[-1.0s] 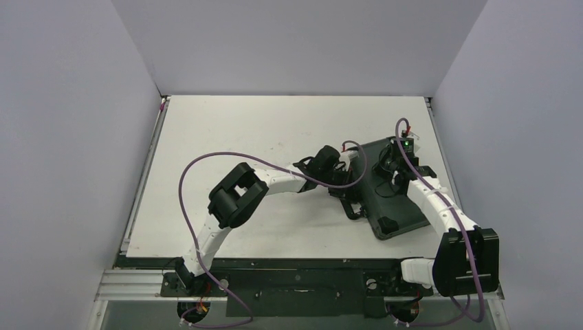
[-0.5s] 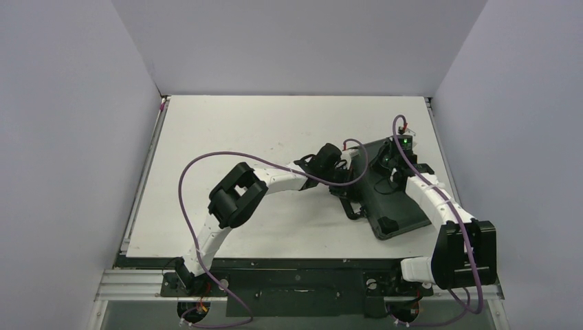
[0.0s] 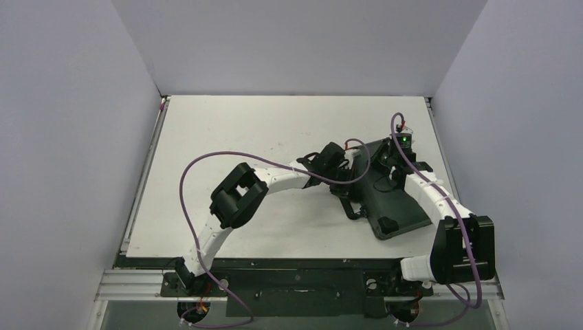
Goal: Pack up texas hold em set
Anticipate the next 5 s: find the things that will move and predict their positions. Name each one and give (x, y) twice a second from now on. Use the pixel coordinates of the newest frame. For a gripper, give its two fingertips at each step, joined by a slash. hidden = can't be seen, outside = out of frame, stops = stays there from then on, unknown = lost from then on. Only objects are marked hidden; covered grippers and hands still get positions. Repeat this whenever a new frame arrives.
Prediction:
left gripper: (351, 178)/(353, 184) (352, 179)/(353, 185) (353, 180)/(353, 186) (339, 169)/(345, 176) (329, 165)/(337, 169) (319, 154)/(334, 154) (297, 145)/(322, 144) (271, 146)/(300, 147) (251, 151)/(284, 152) (206, 154)/(248, 155) (181, 174)/(224, 169)
right gripper: (372, 164)/(378, 169) (371, 163)/(377, 168) (370, 163)/(376, 168) (368, 162)/(376, 168) (367, 162)/(375, 168) (367, 162)/(374, 168) (367, 162)/(374, 168) (368, 168)/(375, 174) (371, 176)/(379, 182) (376, 179)/(386, 184) (376, 169)/(390, 177)

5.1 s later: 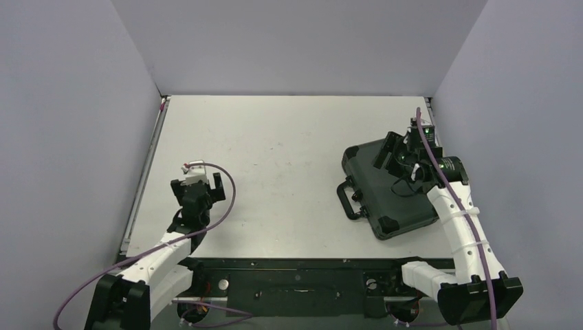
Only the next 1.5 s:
left gripper: (174, 181)/(217, 173) (169, 168)/(210, 159) (173, 168)/(213, 162) (173, 167)/(214, 161)
right gripper: (375, 166)/(392, 174) (384, 164)/(401, 171) (391, 163)/(408, 170) (392, 160)/(408, 169)

